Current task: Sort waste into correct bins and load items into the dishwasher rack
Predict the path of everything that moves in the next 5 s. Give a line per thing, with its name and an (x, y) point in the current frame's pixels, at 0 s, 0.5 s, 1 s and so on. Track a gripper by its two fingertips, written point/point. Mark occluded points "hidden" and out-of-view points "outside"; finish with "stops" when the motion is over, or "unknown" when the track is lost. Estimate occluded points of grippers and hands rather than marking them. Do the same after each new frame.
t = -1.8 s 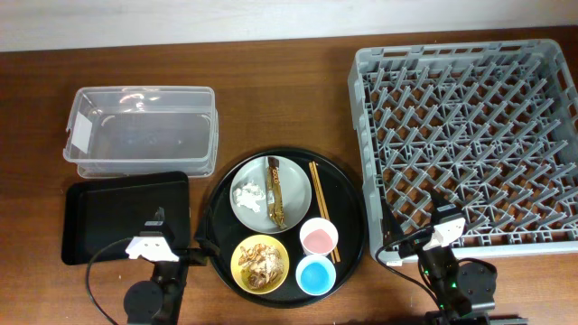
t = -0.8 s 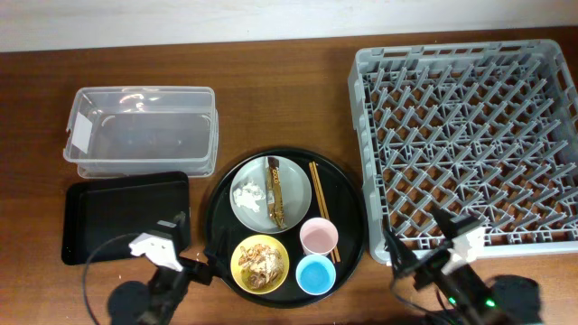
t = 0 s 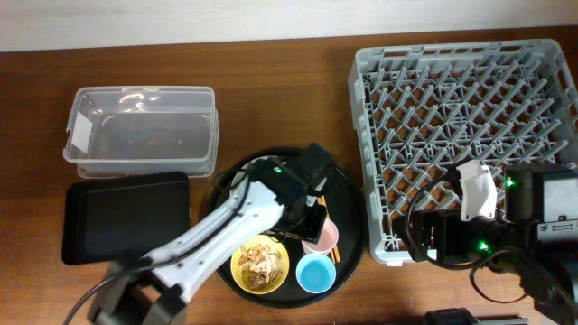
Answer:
pink cup: (319, 237) (335, 204) (342, 181) (389, 179) (441, 197) (422, 201) (420, 200) hidden hidden hidden (420, 200)
blue cup: (315, 274) (315, 274) (315, 274) (315, 274) (315, 274) (315, 274) (316, 236) (319, 202) (314, 194) (363, 194) (451, 190)
robot's left gripper: (293, 229)/(316, 236) (301, 202)/(301, 202) (333, 179)/(333, 179) (307, 180)/(331, 182) (264, 200)/(305, 205) (290, 253)/(327, 271) (297, 279)/(297, 279) (296, 184)/(296, 184) (306, 193)/(306, 193) (295, 183)/(313, 191) (295, 188)/(314, 196)
robot's right gripper: (395, 223)/(441, 219) (394, 224)/(440, 220) (354, 207)/(371, 181) (396, 205)/(419, 200) (431, 196)/(460, 205) (429, 202)/(479, 218) (426, 208)/(476, 224) (361, 230)/(380, 200) (324, 212)/(329, 190) (357, 196)/(367, 183) (492, 183)/(515, 199)

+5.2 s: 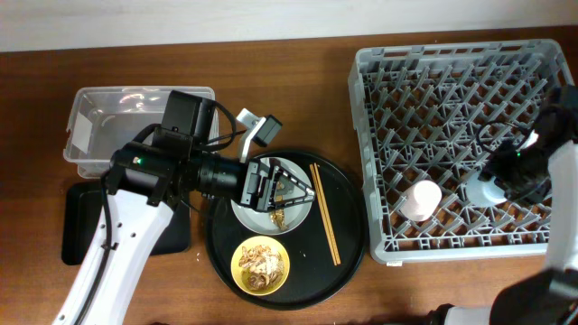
blue cup: (486, 189) (473, 201) stops
yellow bowl: (260, 265) (260, 265) (260, 265) (251, 256) (169, 214) (157, 203) (155, 194) (159, 193) (188, 206) (251, 243) (261, 253)
food scraps: (261, 265) (261, 265) (261, 265) (252, 259) (164, 220) (145, 221) (143, 222) (146, 221) stops
robot's left gripper: (295, 188)/(314, 196) (250, 220)/(289, 224) (285, 258)/(301, 258) (282, 260)/(282, 260) (191, 192)/(191, 192) (157, 186)/(157, 186) (156, 182)/(156, 182) (155, 181)/(155, 181) (200, 189)/(200, 189) (287, 254)/(287, 254) (245, 218)/(284, 217)
robot's right gripper: (482, 179)/(505, 194) (446, 173)/(489, 197) (424, 185)/(468, 202) stops

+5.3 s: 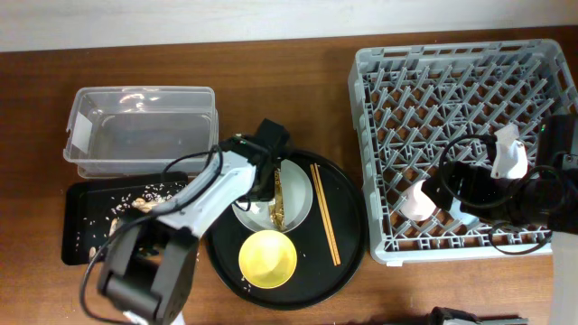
crumpled white napkin: (249, 196) (212, 158) (181, 133) stops
gold wrapper: (275, 192) (275, 192) (275, 192) (263, 183) (210, 154) (176, 148) (173, 154) stops
robot's left gripper: (237, 193)/(259, 192) (224, 146)/(224, 146) (197, 141)/(230, 133) (272, 200)/(272, 200) (170, 106)/(178, 104) (134, 143)/(187, 135) (97, 203)/(167, 197) (153, 173)/(210, 183) (185, 205)/(231, 218) stops
robot's right gripper: (423, 187)/(466, 204) (423, 187)/(466, 204) (422, 190)/(466, 207) (422, 190)/(466, 207) (416, 199)/(460, 211) (369, 200)/(414, 194) (370, 193)/(416, 189) (369, 193)/(416, 189) (369, 193)/(416, 189) (359, 179)/(403, 175) (278, 258)/(300, 255)

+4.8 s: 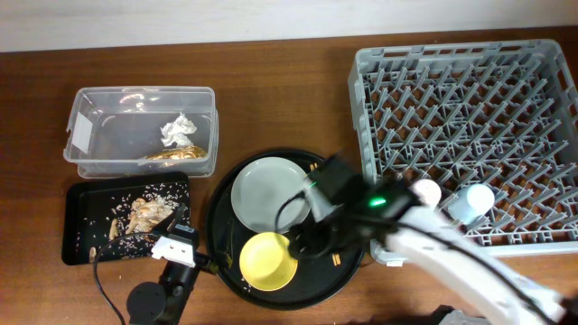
yellow bowl: (268, 261) (320, 210) (406, 125) (439, 112) (449, 112) (432, 134) (415, 158) stops
grey plate: (271, 195) (270, 196) (268, 199) (268, 199) (268, 199) (268, 199) (268, 199) (275, 226) (436, 55) (436, 96) (436, 105)
robot's right gripper: (289, 255)/(323, 244) (305, 267)/(306, 267) (450, 131)/(450, 131) (462, 133)/(462, 133) (468, 118)/(468, 118) (425, 147)/(446, 143) (300, 207)/(325, 201) (315, 218)/(315, 218) (490, 79)/(490, 79) (446, 99)/(471, 97) (325, 200)/(348, 193)

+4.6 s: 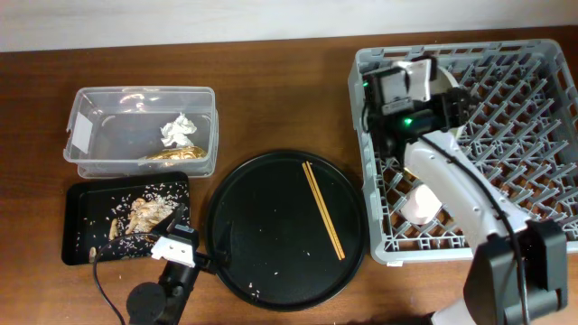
wooden chopstick: (325, 209) (325, 209) (325, 209) (321, 208) (317, 209) (322, 216) (371, 141) (381, 138) stops
wooden chopstick: (322, 211) (322, 211) (322, 211) (317, 210) (308, 213) (306, 215) (306, 215) (306, 215) (311, 214) (329, 197) (355, 170)
robot's right gripper: (430, 104)/(466, 98) (322, 221)/(341, 215) (330, 234)/(336, 232) (329, 228)/(336, 226) (314, 233)/(326, 228) (322, 226)/(323, 226) (374, 153)/(374, 153) (334, 197)/(355, 189) (314, 237)/(315, 237) (380, 135)/(380, 135) (369, 152)/(395, 148)

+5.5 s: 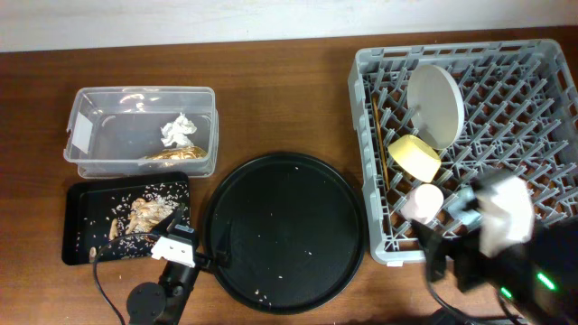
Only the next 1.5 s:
robot's right gripper: (416, 224)/(476, 198) (413, 206)/(464, 202) (394, 198)/(438, 193) (394, 198)/(438, 193)

